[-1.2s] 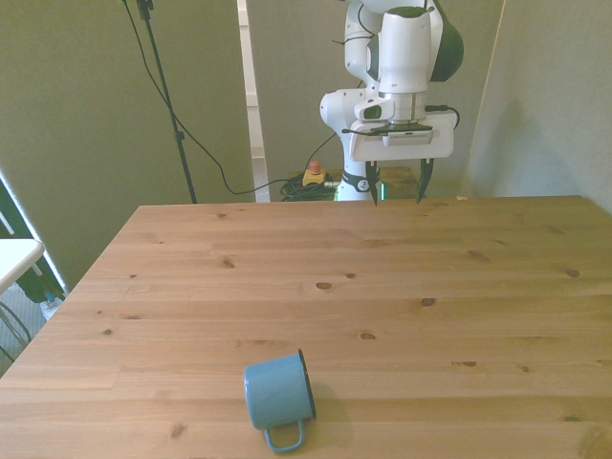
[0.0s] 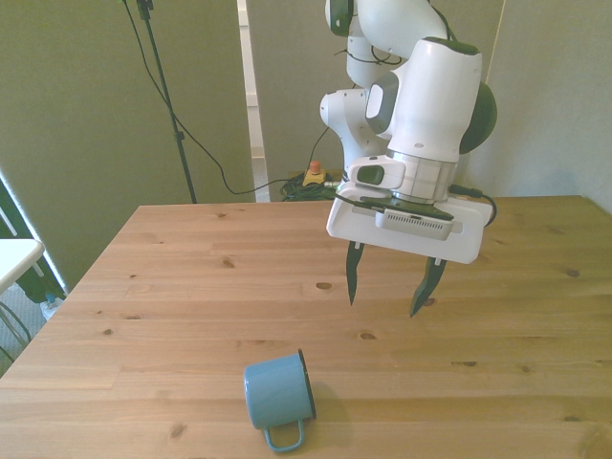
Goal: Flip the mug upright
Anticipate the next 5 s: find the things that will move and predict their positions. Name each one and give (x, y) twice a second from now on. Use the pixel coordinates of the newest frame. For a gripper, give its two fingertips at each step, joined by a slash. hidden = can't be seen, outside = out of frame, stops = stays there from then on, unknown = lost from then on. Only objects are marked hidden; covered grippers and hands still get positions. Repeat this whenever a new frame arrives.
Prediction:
blue enamel mug: (280, 395) (280, 395) (280, 395) (280, 395) (280, 395) (280, 395) (280, 395) (280, 395) (286, 407) (299, 413) (326, 394)
gripper: (354, 299)/(409, 311) (310, 334)/(366, 354) (279, 337)/(336, 368) (277, 342)/(331, 375) (268, 340)/(317, 377) (262, 346)/(308, 384) (253, 352)/(299, 392) (254, 357)/(294, 392) (269, 369)/(286, 384) (283, 378)/(285, 379) (303, 373)/(303, 373)

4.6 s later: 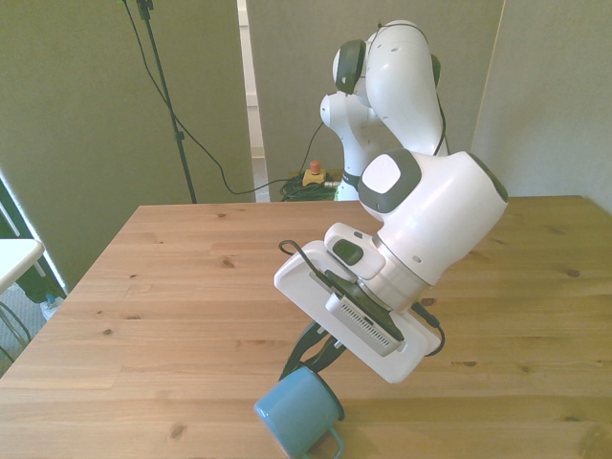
blue enamel mug: (301, 413) (332, 389) (366, 368) (374, 349) (371, 331) (379, 318) (386, 309) (390, 318) (394, 321) stops
gripper: (288, 377)/(289, 378) (306, 370)/(306, 370) (333, 361)/(333, 361) (342, 342)/(342, 342) (335, 311)/(335, 311) (342, 294)/(342, 294) (358, 301)/(358, 301) (362, 310)/(362, 310) (366, 312)/(366, 312) (366, 310)/(371, 312) (348, 268)/(377, 272)

